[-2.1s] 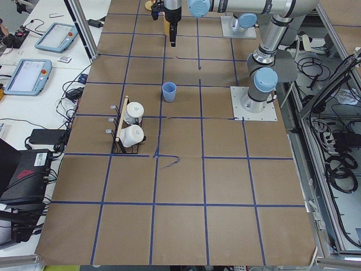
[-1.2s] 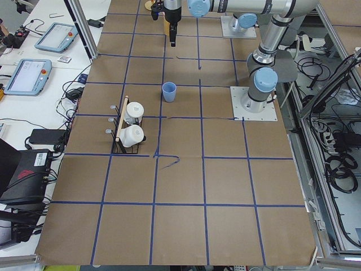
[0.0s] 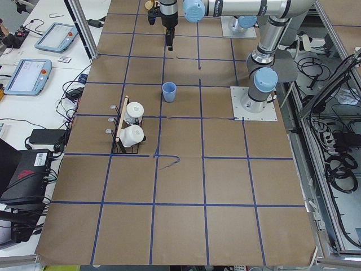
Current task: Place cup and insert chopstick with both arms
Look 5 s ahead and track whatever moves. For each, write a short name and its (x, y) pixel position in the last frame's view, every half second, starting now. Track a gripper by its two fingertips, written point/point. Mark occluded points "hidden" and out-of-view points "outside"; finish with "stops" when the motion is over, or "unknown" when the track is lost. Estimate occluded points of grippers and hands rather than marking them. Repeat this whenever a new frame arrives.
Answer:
light blue cup: (169, 92) (169, 92) (169, 92) (166, 91) (161, 84) (154, 69) (147, 53) (144, 51) (142, 50) stops
right gripper: (170, 51)/(170, 47) (161, 69)/(159, 65) (167, 87)/(165, 84) (166, 89)/(165, 86) (161, 80)/(160, 78) (154, 64)/(153, 62) (147, 48)/(145, 47) (144, 46)/(143, 45) (143, 46)/(141, 44) (145, 45)/(144, 43) (154, 43)/(153, 41)

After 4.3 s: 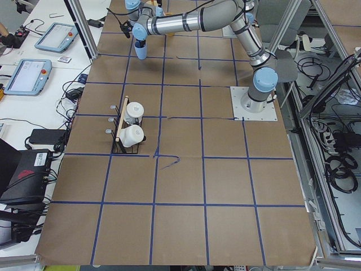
right gripper: (142, 46)/(140, 44) (151, 44)/(149, 42) (159, 42)/(159, 39) (166, 41)/(166, 38) (167, 44)/(166, 41) (168, 46)/(166, 43) (170, 47)/(168, 43) stops

